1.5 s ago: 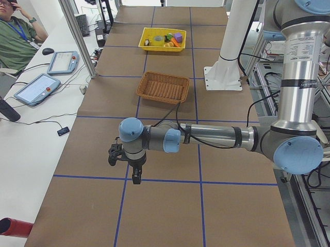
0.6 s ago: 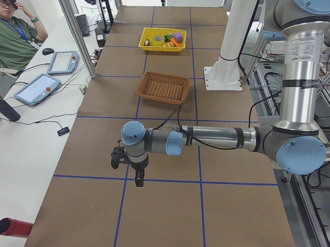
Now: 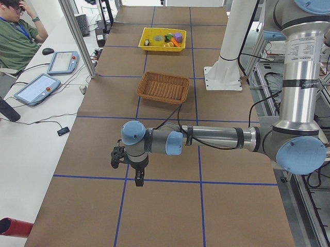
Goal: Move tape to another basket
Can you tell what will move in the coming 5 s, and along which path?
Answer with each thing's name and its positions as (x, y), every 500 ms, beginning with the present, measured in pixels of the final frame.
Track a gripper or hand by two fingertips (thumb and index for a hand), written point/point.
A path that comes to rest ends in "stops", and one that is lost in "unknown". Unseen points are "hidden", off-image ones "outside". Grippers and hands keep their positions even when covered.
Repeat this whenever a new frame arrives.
yellow tape roll: (158, 41) (158, 41) (158, 41) (158, 41) (158, 41) (158, 41) (158, 41) (158, 41) (158, 41) (156, 38) (152, 33)
person's hand with wristwatch: (21, 8)/(19, 2) (22, 10)/(20, 4) (24, 11)/(22, 5) (25, 12)/(23, 6) (26, 11)/(24, 5) (27, 9)/(25, 3) (26, 10)/(23, 5) (24, 12)/(19, 8) (23, 13)/(16, 10) (23, 11)/(18, 7) (23, 10)/(20, 5)
robot's left gripper: (141, 183)/(143, 165) (141, 183)/(143, 165) (141, 182)/(143, 164) (140, 181)/(142, 163) (139, 180)/(142, 162) (140, 181)/(142, 163) (140, 182)/(143, 164) (141, 182)/(143, 164) (140, 181)/(142, 163) (140, 181)/(142, 163) (133, 169)/(137, 152)
robot's right gripper: (162, 6)/(163, 2) (161, 5)/(161, 2) (155, 5)/(155, 1) (155, 9)/(153, 7) (155, 21)/(151, 19) (156, 28)/(152, 26) (156, 34)/(152, 31) (157, 38)/(153, 35) (158, 40)/(155, 37) (155, 36)/(155, 36) (151, 29)/(150, 28)

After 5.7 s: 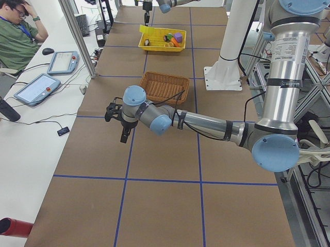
yellow tape roll: (146, 30) (149, 31) (152, 33) (155, 34) (162, 33) (166, 33) (170, 35) (174, 36) (175, 36) stops
person's hand with wristwatch: (24, 9)/(22, 3) (24, 8)/(21, 3) (24, 8)/(21, 2) (24, 7)/(21, 2) (24, 7)/(21, 2) (24, 7)/(21, 2) (24, 7)/(22, 2) (25, 7)/(22, 2) (22, 10)/(18, 5) (19, 12)/(15, 8) (16, 15)/(12, 11)
robot's left gripper: (124, 140)/(129, 125) (132, 123)/(133, 107) (139, 98)/(137, 82) (148, 76)/(143, 62) (161, 62)/(158, 48) (165, 48)/(161, 35) (167, 43)/(163, 31) (169, 42)/(165, 30) (171, 41)/(167, 29) (171, 40)/(167, 30) (171, 39)/(168, 32)
robot's right gripper: (146, 29)/(146, 29) (148, 34)/(148, 35) (151, 38)/(151, 39) (155, 36)/(155, 37) (161, 37)/(161, 39) (166, 37)/(166, 39) (170, 38)/(170, 41) (172, 40)/(171, 42) (173, 41)/(173, 43) stops

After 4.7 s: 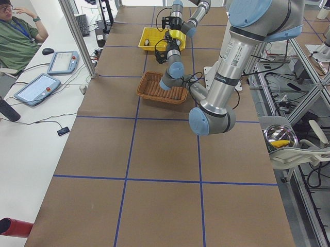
yellow tape roll: (176, 38) (176, 38) (176, 38) (176, 38) (176, 39) (175, 40) (171, 45) (165, 51) (160, 57) (156, 65) (154, 74)
person's hand with wristwatch: (18, 13)/(13, 9) (15, 17)/(12, 12) (15, 18)/(12, 13) (19, 16)/(14, 12) (22, 14)/(18, 10) (25, 12)/(23, 7) (27, 11)/(25, 6) (29, 10)/(27, 5) stops
robot's left gripper: (171, 40)/(168, 32) (170, 40)/(168, 32) (170, 39)/(168, 33) (170, 38)/(168, 34) (170, 37)/(169, 34) (170, 38)/(169, 35) (171, 41)/(170, 39) (165, 46)/(165, 43) (160, 54)/(159, 50) (155, 61)/(155, 57) (153, 68)/(154, 64)
robot's right gripper: (174, 42)/(174, 44) (174, 42)/(174, 44) (173, 43)/(173, 45) (174, 43)/(174, 45) (174, 42)/(174, 47) (174, 38)/(175, 47) (170, 37)/(170, 45) (159, 29)/(159, 35) (147, 22)/(145, 25) (141, 17)/(139, 16) (140, 15)/(137, 12)

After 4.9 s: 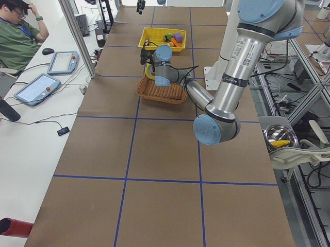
yellow tape roll: (153, 72) (158, 79) (163, 84) (166, 88) stops
person's hand with wristwatch: (29, 10)/(27, 5) (31, 9)/(27, 5) (31, 9)/(27, 5) (31, 9)/(27, 5) (29, 10)/(25, 7) (25, 13)/(21, 10) (23, 12)/(19, 9) (24, 9)/(21, 4) (25, 10)/(23, 4) (26, 10)/(24, 4) (28, 9)/(25, 4)
robot's left gripper: (153, 66)/(154, 62) (157, 74)/(157, 71) (163, 80)/(164, 77) (166, 81)/(168, 74) (165, 78)/(168, 69) (153, 93)/(157, 84) (139, 130)/(145, 118) (130, 170)/(138, 154) (134, 194)/(141, 176) (135, 185)/(138, 166) (135, 184)/(138, 165)
robot's right gripper: (140, 15)/(137, 13) (142, 14)/(139, 9) (148, 14)/(145, 9) (151, 13)/(148, 9) (153, 11)/(151, 7) (158, 9)/(156, 5) (157, 9)/(156, 5) (158, 9)/(157, 5) (160, 7)/(160, 4) stops

